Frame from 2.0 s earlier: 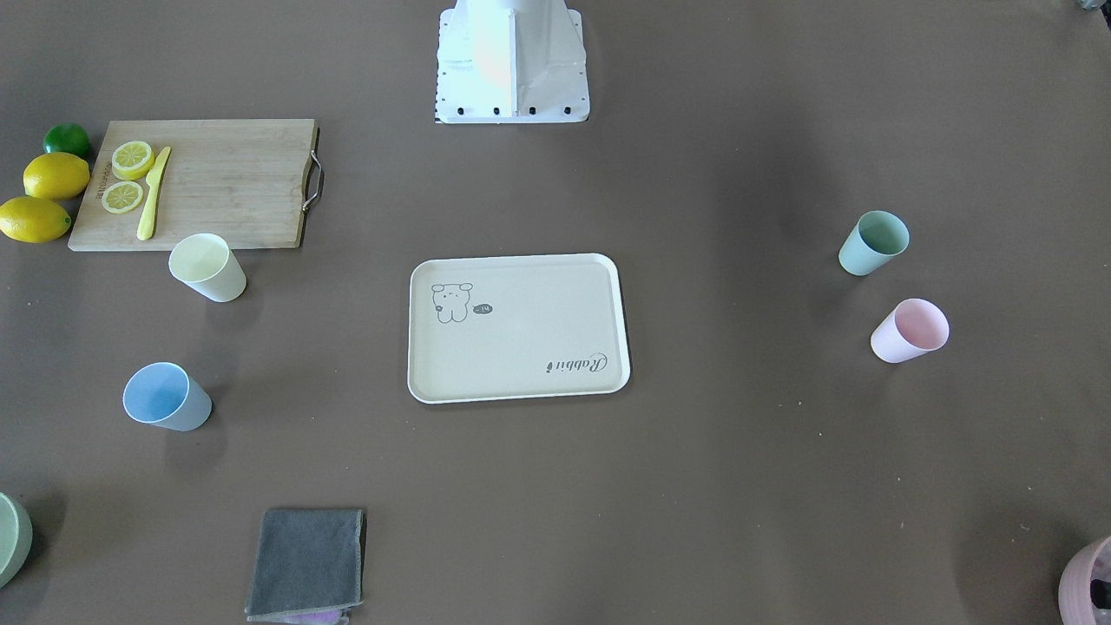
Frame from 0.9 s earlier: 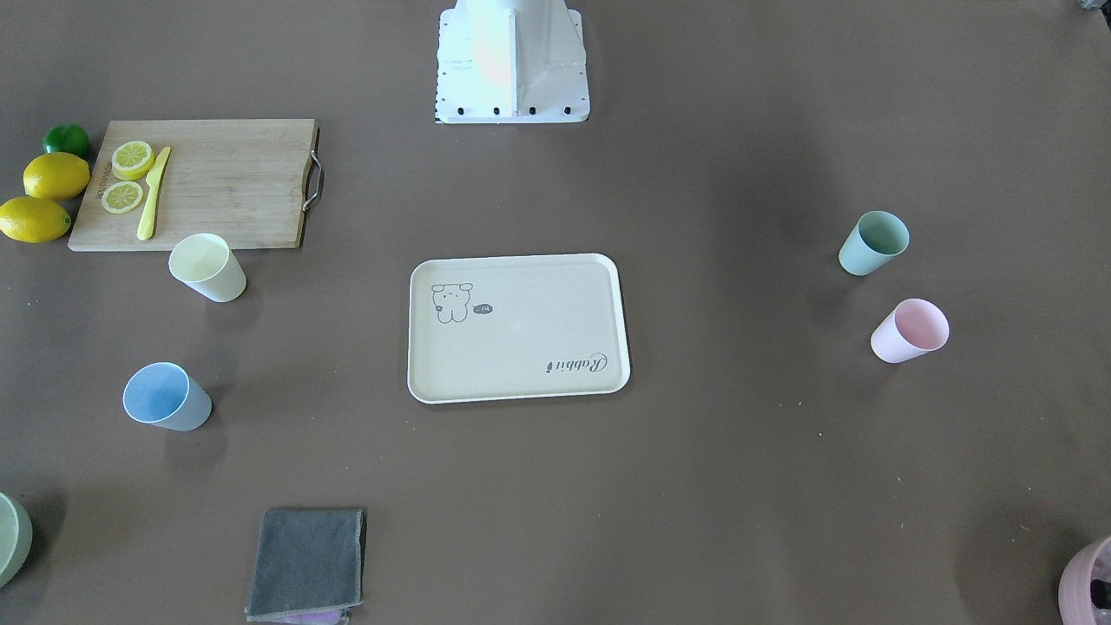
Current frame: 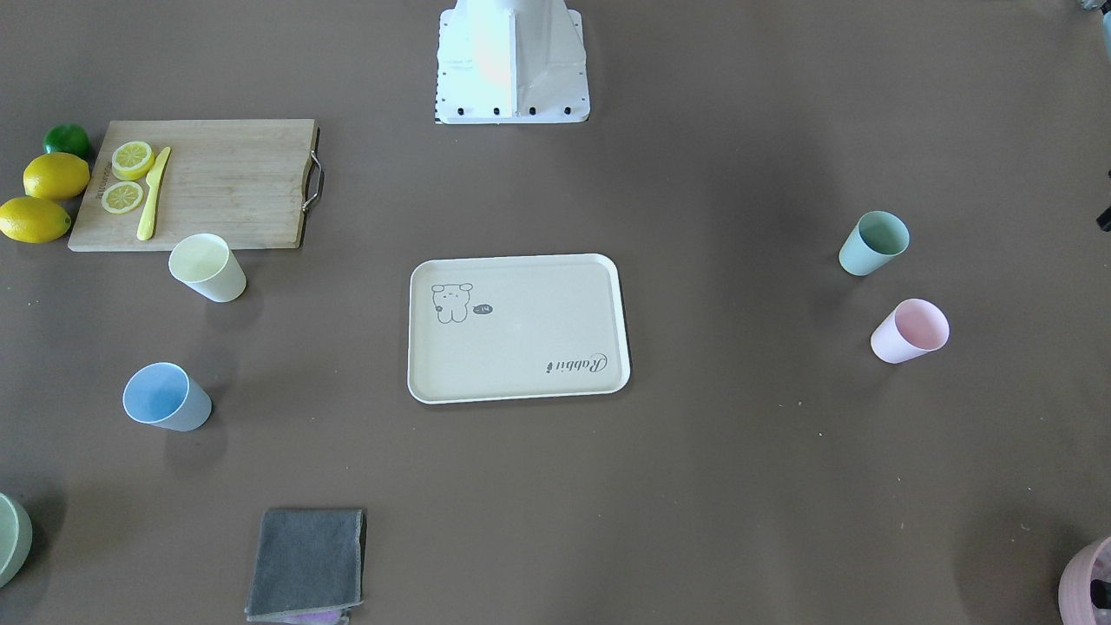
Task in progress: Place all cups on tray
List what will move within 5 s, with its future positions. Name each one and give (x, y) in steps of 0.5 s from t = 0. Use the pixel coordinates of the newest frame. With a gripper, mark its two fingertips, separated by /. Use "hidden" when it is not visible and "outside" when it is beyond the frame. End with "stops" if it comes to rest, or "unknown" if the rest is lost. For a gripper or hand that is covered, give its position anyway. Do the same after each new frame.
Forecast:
pink cup: (910, 330) (910, 330) (910, 330) (905, 331) (889, 336) (872, 341) (761, 325) (633, 305) (604, 295) (580, 286) (562, 279)
robot's left gripper: outside/(1103, 228) (1063, 298)/(997, 274) (1014, 333)/(953, 311) (960, 340)/(928, 328) (939, 337)/(922, 331) (906, 344)/(905, 344) (820, 360)/(819, 359) (660, 307)/(658, 307) (592, 276)/(591, 276) (592, 274)/(572, 272) (623, 266)/(559, 256)
robot's right gripper: outside outside outside (4, 254)/outside (5, 253)/outside (18, 256)/outside (84, 263)/(26, 256) (153, 254)/(99, 245) (179, 250)/(123, 243) (190, 248)/(134, 242) (192, 254)/(140, 248)

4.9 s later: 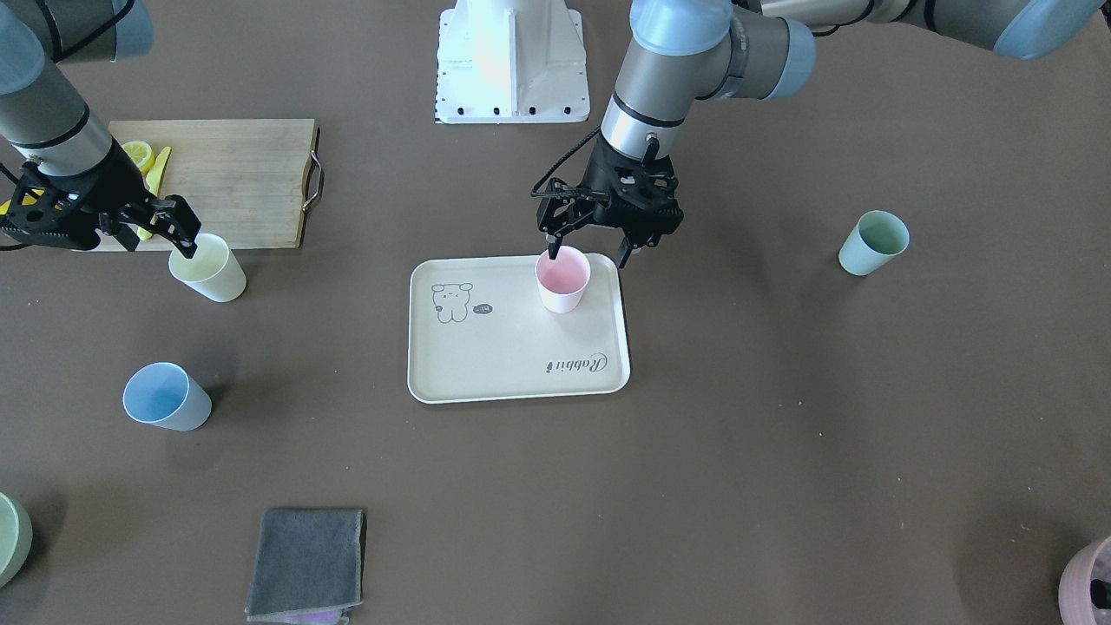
cream cup: (207, 267) (207, 267) (218, 264) (283, 264) (348, 264) (415, 264) (448, 260) (463, 266) stops
robot's left gripper: (614, 266)/(557, 258) (633, 269)/(567, 259) (650, 278)/(582, 267) (755, 284)/(687, 267) (895, 256)/(829, 237) (973, 243)/(911, 225) (984, 239)/(922, 222) (982, 238)/(920, 221) (980, 238)/(919, 222) (970, 238)/(912, 229) (953, 241)/(902, 235)
robot's right gripper: (192, 252)/(139, 246) (198, 258)/(150, 252) (195, 262)/(191, 261) (243, 268)/(240, 268) (322, 265)/(319, 264) (394, 256)/(391, 256) (428, 250)/(425, 249) (444, 259)/(441, 258) (461, 264)/(432, 259) (460, 262)/(398, 255) (369, 273)/(299, 270)

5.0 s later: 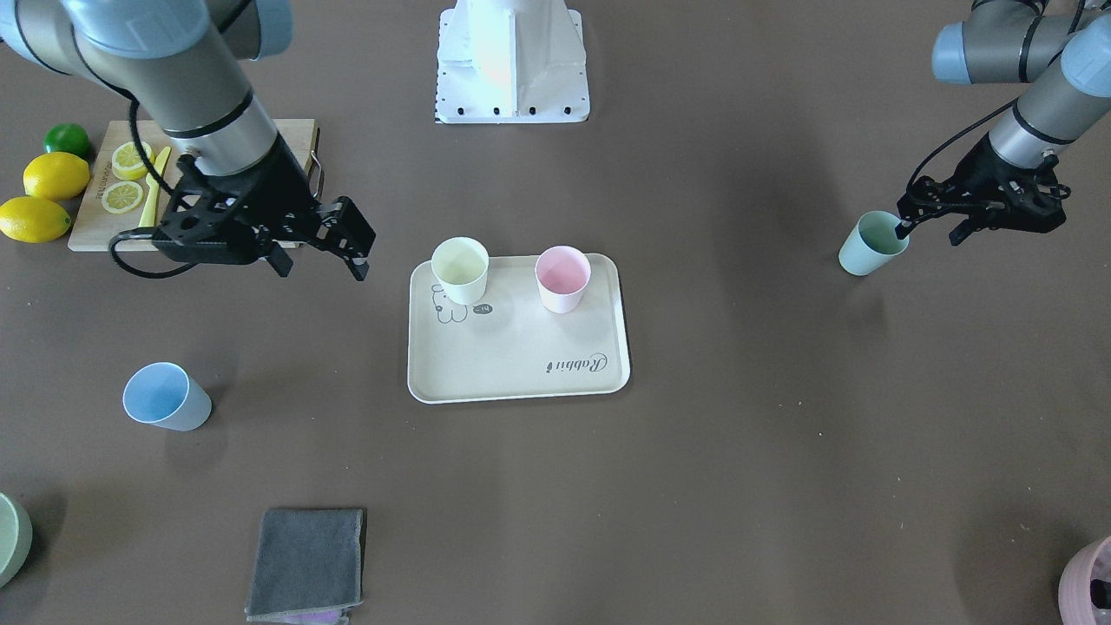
green cup: (873, 243) (869, 242) (857, 245) (780, 282) (703, 319) (659, 326) (618, 330) (577, 335) stops
blue cup: (167, 396) (167, 396) (167, 396) (167, 396) (167, 396) (167, 396) (167, 396) (167, 396) (167, 396) (169, 396) (217, 391)
robot's left gripper: (951, 241)/(901, 235) (918, 246)/(884, 241) (888, 244)/(886, 243) (838, 278)/(836, 278) (734, 320)/(732, 320) (638, 330)/(636, 329) (603, 335)/(601, 335) (620, 331)/(581, 326) (654, 328)/(586, 316) (665, 329)/(597, 317) (698, 333)/(630, 320)
robot's right gripper: (365, 274)/(294, 271) (263, 282)/(189, 283) (181, 299)/(102, 302) (126, 331)/(44, 334) (90, 350)/(7, 351) (83, 359)/(2, 359) (87, 366)/(8, 365) (120, 383)/(48, 381) (148, 386)/(87, 384) (155, 393)/(135, 392) (171, 389)/(169, 389)

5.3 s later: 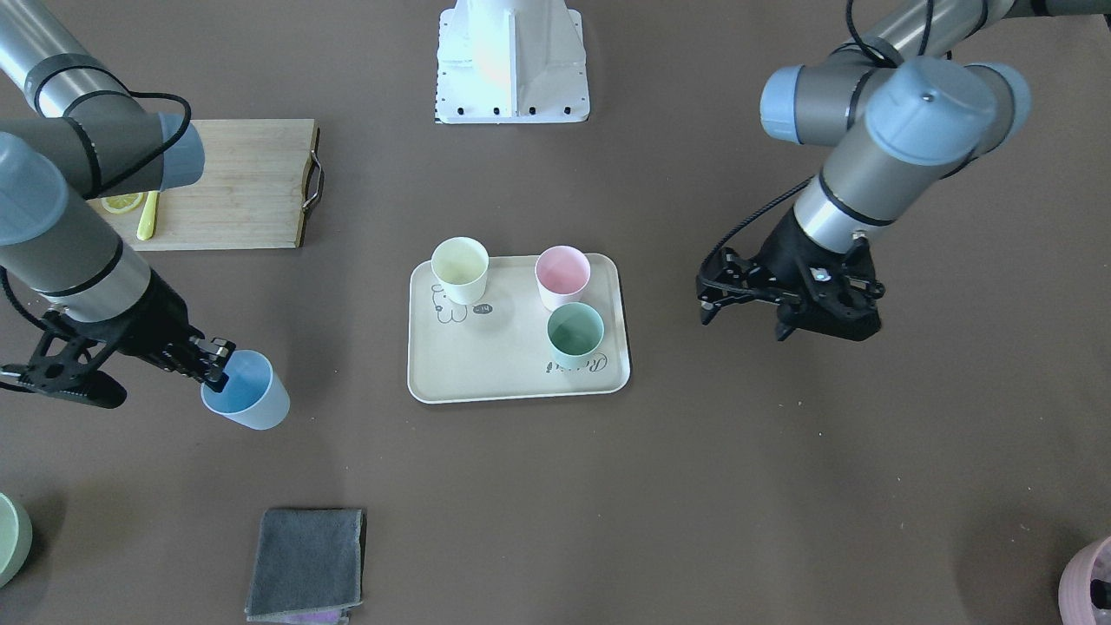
blue cup: (245, 389) (316, 372) (387, 356) (437, 344) stops
robot's left gripper: (778, 334)/(709, 319) (893, 335)/(823, 317) (907, 335)/(837, 316) (907, 334)/(837, 315) (921, 322)/(852, 304) (1068, 277)/(999, 259) outside outside outside stops
robot's right gripper: (226, 384)/(224, 384) (361, 354)/(359, 354) (411, 333)/(409, 333) (430, 334)/(408, 330) (427, 345)/(362, 335) (281, 348)/(207, 343) (82, 320)/outside outside outside outside outside

